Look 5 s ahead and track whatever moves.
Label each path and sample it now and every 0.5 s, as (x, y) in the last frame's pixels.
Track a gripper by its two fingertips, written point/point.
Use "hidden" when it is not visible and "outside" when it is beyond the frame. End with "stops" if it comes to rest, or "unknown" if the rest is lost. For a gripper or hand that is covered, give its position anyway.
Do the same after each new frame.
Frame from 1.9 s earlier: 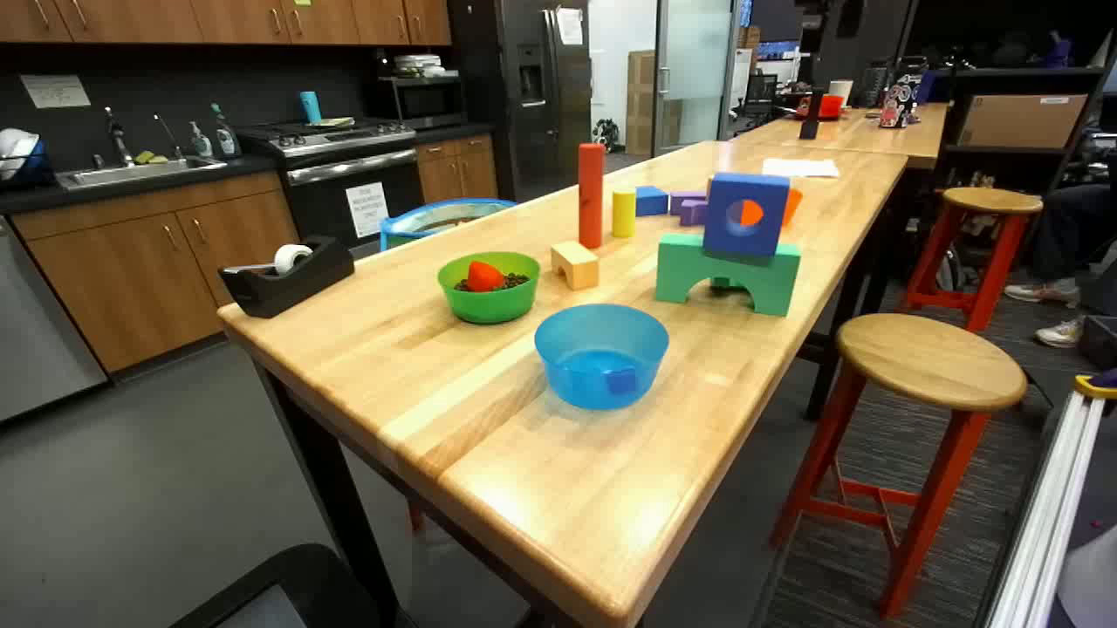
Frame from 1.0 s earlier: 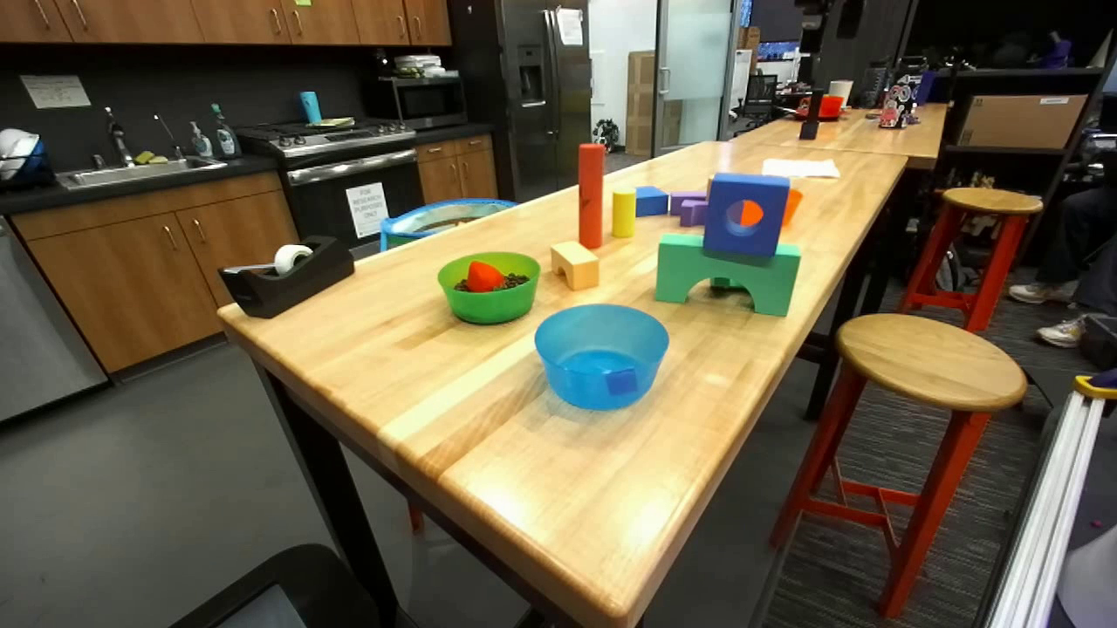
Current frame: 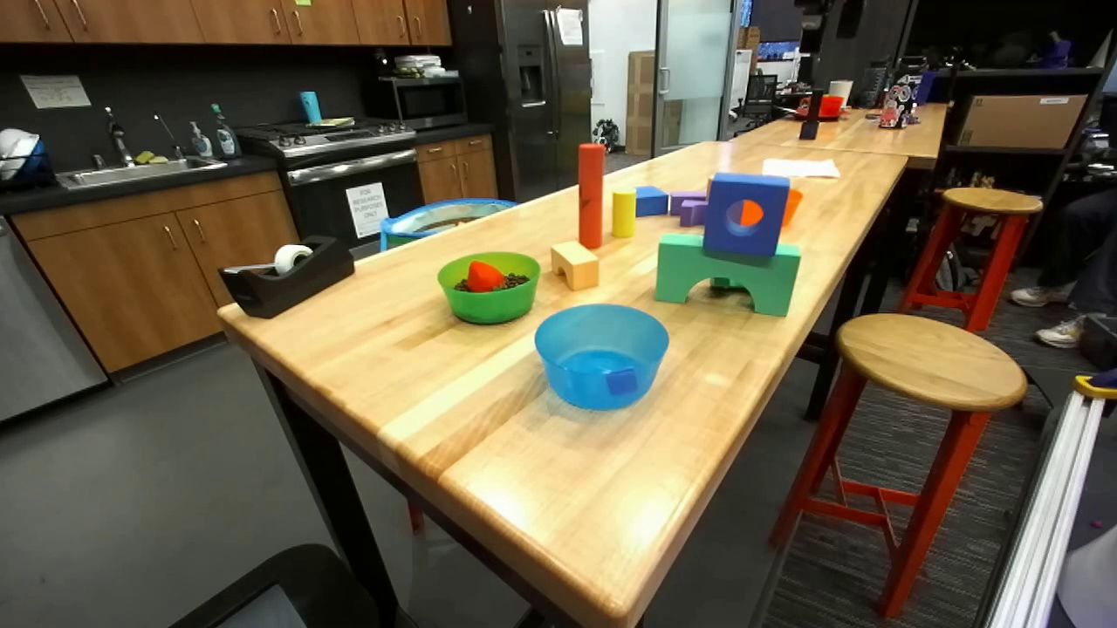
gripper: (844, 40)/(811, 54) (834, 45)/(813, 59) (813, 81)/(808, 86) (812, 124)/(813, 128) (800, 147)/(809, 155) (801, 156)/(816, 168) (792, 151)/(811, 168) (772, 156)/(782, 178) (767, 168)/(774, 191) (762, 184)/(766, 204) (756, 193)/(758, 203)

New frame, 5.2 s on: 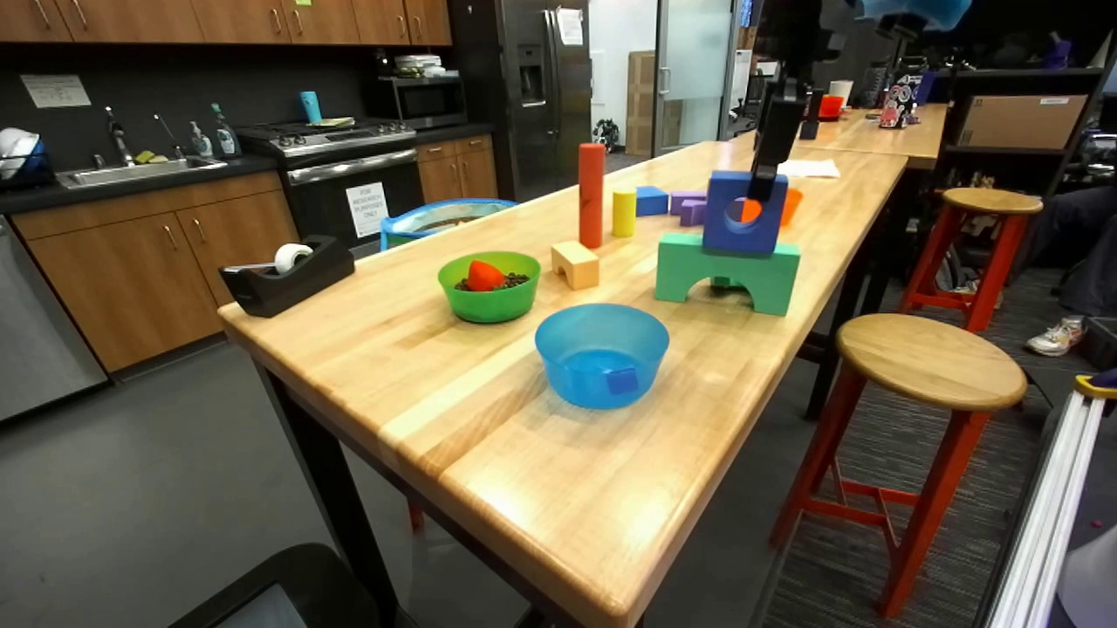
blue block with round hole: (745, 215) (734, 161) (716, 133) (701, 108) (706, 107) (689, 114) (679, 126) (705, 232) (719, 247) stops
gripper: (755, 191)/(757, 201) (751, 145)/(749, 148) (725, 112)/(715, 101) (722, 106)/(708, 90) (728, 108)/(713, 92) (707, 115)/(691, 98) (699, 126)/(682, 107) (710, 138)/(677, 104) (711, 135)/(666, 94) (718, 141)/(673, 117) (724, 142)/(696, 133)

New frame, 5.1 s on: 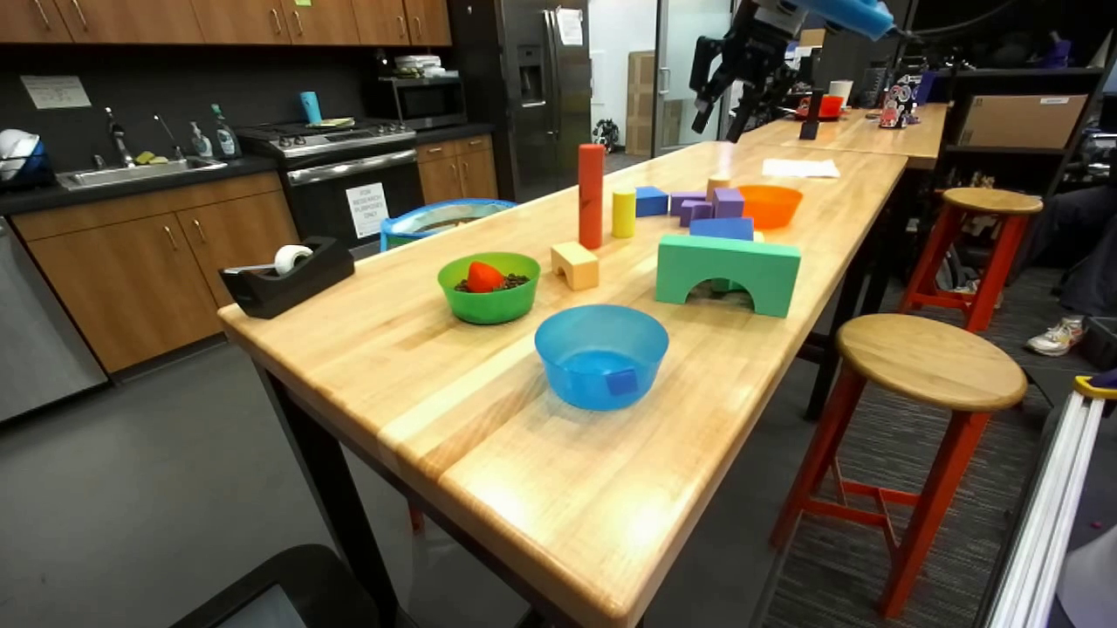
gripper: (728, 142)/(698, 133) (769, 143)/(713, 140) (775, 170)/(718, 170) (772, 190)/(721, 193) (755, 203)/(737, 204) (753, 221)/(752, 221) (752, 232)/(752, 232) (752, 236)/(751, 236) (753, 242)/(752, 242) (756, 239)/(755, 239) (759, 230)/(759, 230)

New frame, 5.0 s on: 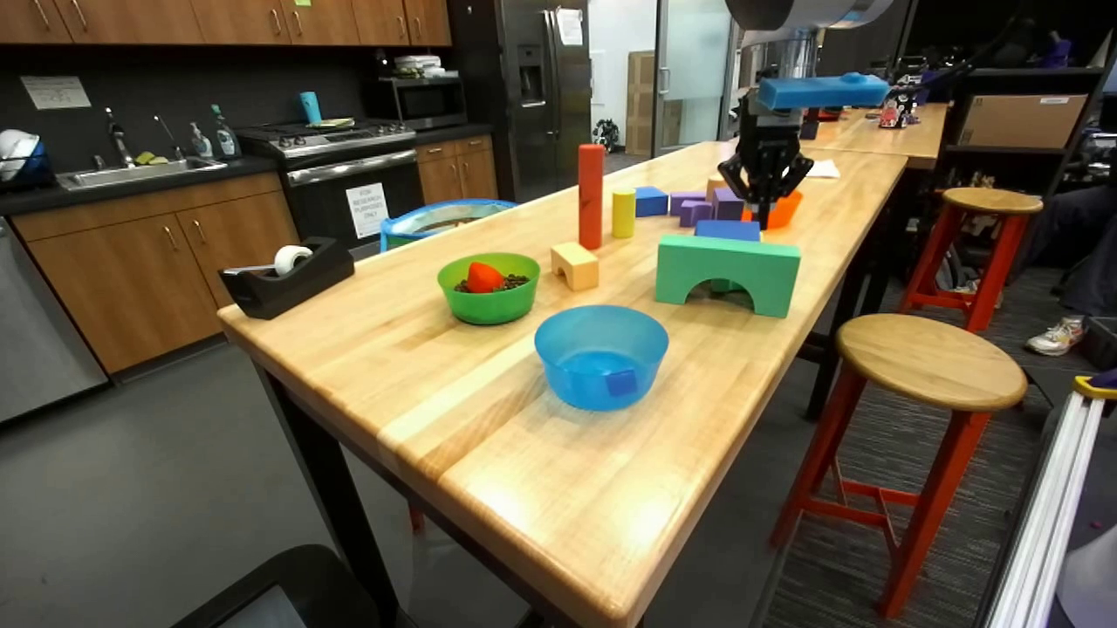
yellow wedge block: hidden hidden hidden (739, 240) (757, 233) (774, 227) (782, 235) (789, 243) stops
gripper: (759, 230)/(759, 230) (749, 233)/(748, 233) (737, 236)/(736, 236) (740, 233)/(740, 233) (754, 230)/(754, 230) (779, 224)/(779, 224) (773, 221)/(772, 221) (760, 207)/(755, 208) (768, 193)/(737, 198) (768, 186)/(722, 198) (796, 167)/(765, 181)

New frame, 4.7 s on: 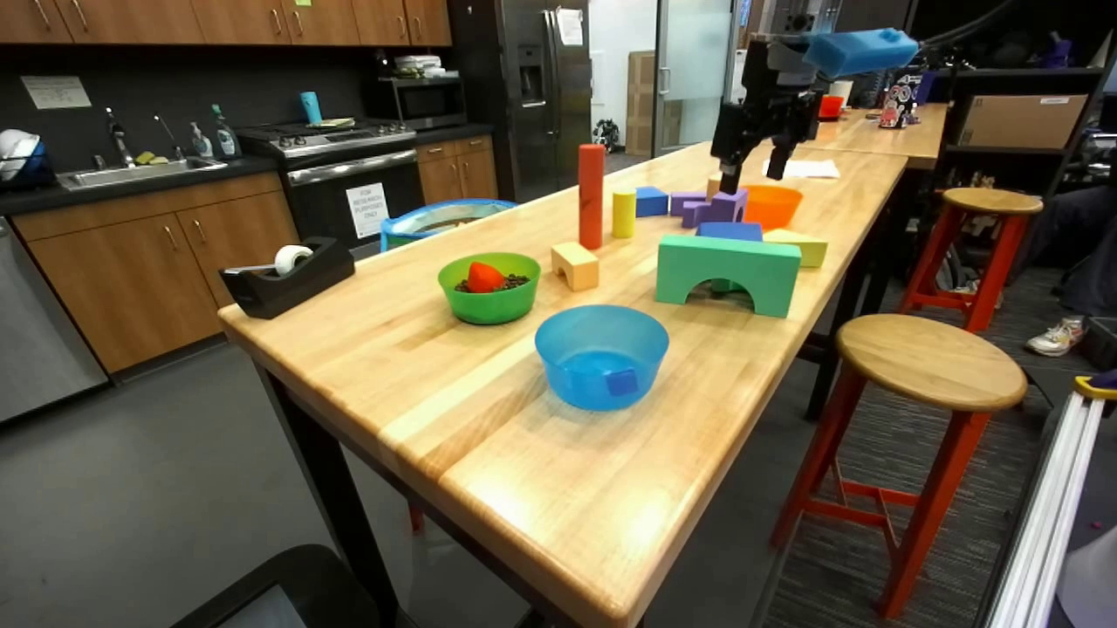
gripper: (771, 180)/(729, 193) (813, 165)/(789, 178) (842, 178)/(835, 189) (841, 202)/(840, 216) (824, 222)/(831, 242) (803, 240)/(815, 267) (770, 232)/(779, 263) (769, 232)/(776, 262) (772, 244)/(779, 273) (774, 267)/(778, 286) (770, 273)/(773, 287)

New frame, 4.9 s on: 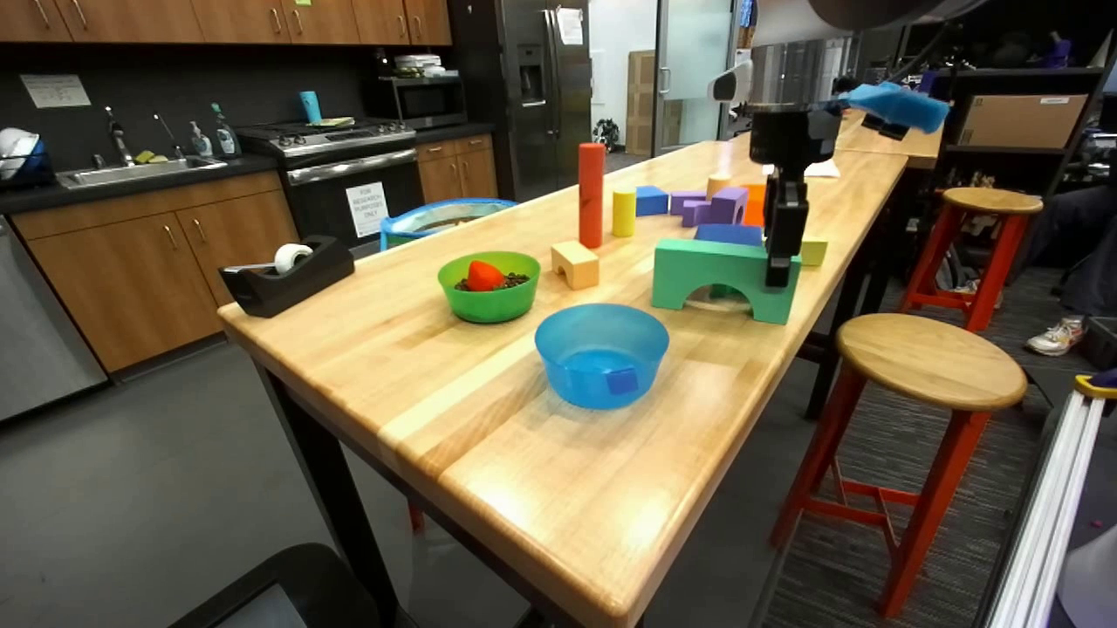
green arch block: (724, 279) (711, 286) (698, 292) (686, 300) stops
gripper: (772, 273)/(775, 287) (760, 278)/(764, 292) (746, 284)/(750, 301) (733, 292)/(738, 310) (728, 296)/(735, 322) (722, 287)/(736, 331) (713, 266)/(723, 309) (729, 209)/(724, 240) (765, 197)/(748, 215) (777, 209)/(757, 223) (780, 225)/(759, 239)

